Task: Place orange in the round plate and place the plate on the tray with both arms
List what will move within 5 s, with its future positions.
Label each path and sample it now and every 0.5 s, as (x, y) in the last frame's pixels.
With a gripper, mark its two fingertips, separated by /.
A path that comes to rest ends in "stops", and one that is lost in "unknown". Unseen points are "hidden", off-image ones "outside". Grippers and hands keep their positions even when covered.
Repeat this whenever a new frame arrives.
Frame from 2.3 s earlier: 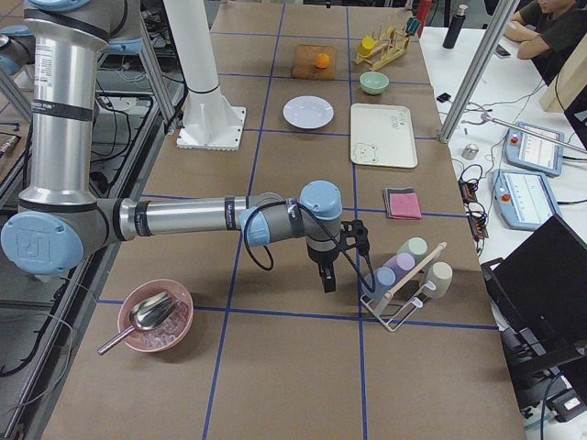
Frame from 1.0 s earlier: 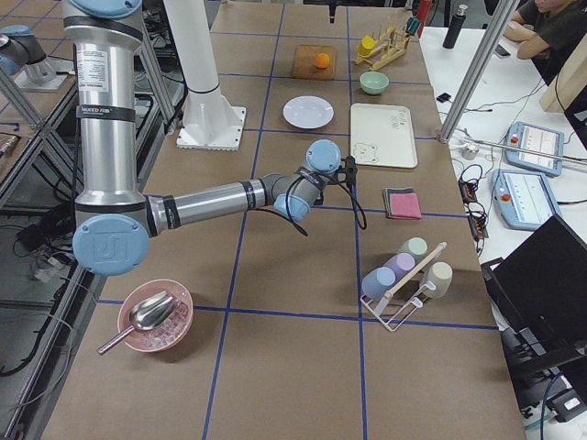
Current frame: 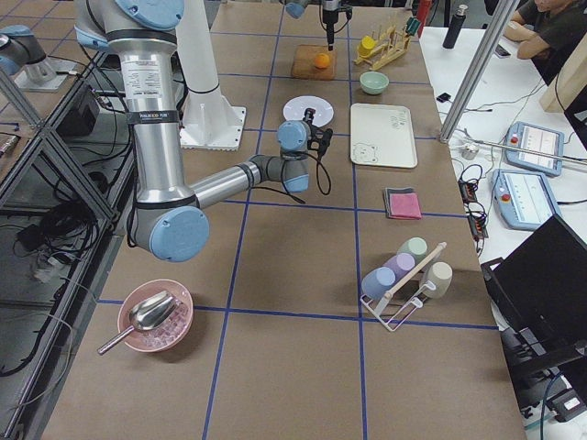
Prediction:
orange: (322, 60) (322, 60) (322, 60) (322, 60) (322, 60) (322, 60) (328, 65) (324, 79) (318, 94) (314, 105) (314, 105)
left gripper: (312, 112)/(306, 111) (309, 107)/(303, 106) (306, 103)/(300, 102) (304, 99)/(297, 98) (304, 100)/(298, 99) (304, 101)/(298, 100) (307, 99)/(300, 98) (306, 100)/(299, 99) (303, 103)/(297, 102) stops
right gripper: (330, 50)/(330, 46) (328, 55)/(328, 49) (326, 59)/(326, 53) (324, 63)/(324, 56) (323, 64)/(323, 57) (322, 66)/(322, 58) (328, 69)/(328, 62) (324, 84)/(324, 76) (318, 98)/(318, 90) (314, 105)/(314, 98) (316, 99)/(316, 92)

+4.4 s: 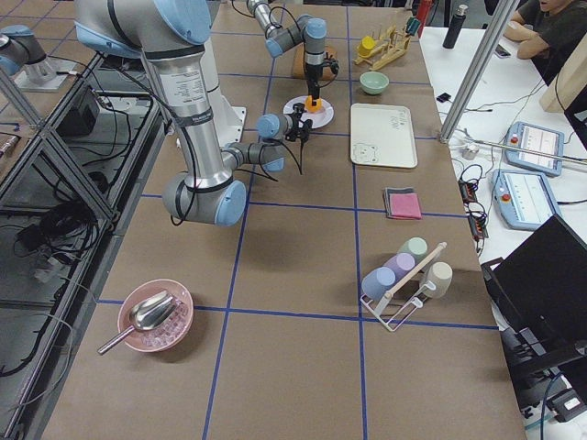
orange: (314, 104) (314, 105) (314, 106) (314, 106) (314, 105) (317, 100) (329, 95) (340, 91) (357, 102) (374, 117) (386, 128)
round white plate: (308, 112) (308, 112) (308, 112) (308, 112) (309, 110) (313, 105) (324, 100) (335, 95) (349, 106) (364, 120) (375, 130)
left gripper: (302, 105)/(295, 104) (301, 104)/(295, 103) (301, 103)/(295, 102) (301, 103)/(295, 102) (302, 101)/(298, 101) (307, 94)/(303, 94) (315, 92)/(312, 93) (323, 90)/(321, 91) (337, 101)/(334, 102) (351, 114)/(348, 116) (360, 127)/(358, 129)
right gripper: (314, 106)/(314, 99) (315, 100)/(315, 93) (317, 93)/(317, 86) (318, 89)/(318, 82) (319, 87)/(319, 80) (322, 79)/(322, 73) (325, 71)/(325, 66) (327, 64)/(327, 59) (328, 60)/(328, 55) (329, 57)/(329, 51) (330, 53)/(330, 47)

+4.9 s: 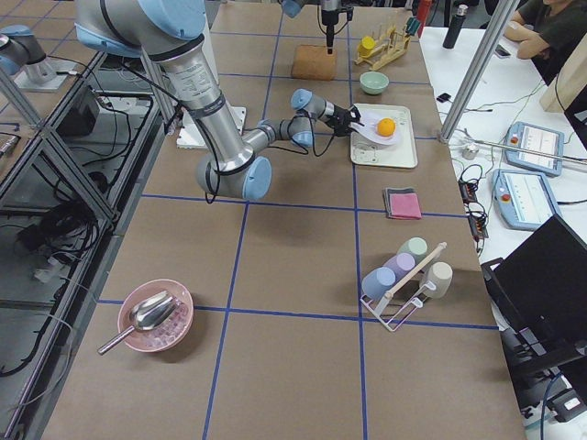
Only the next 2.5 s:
left gripper: (360, 123)/(359, 126) (358, 138)/(356, 138) (356, 153)/(354, 150) (348, 194)/(347, 190) (338, 246)/(338, 241) (330, 290)/(330, 285)
right gripper: (330, 54)/(330, 49) (330, 50)/(330, 45) (329, 45)/(329, 41) (328, 35)/(328, 31) (327, 23)/(327, 19) (326, 12)/(326, 8)

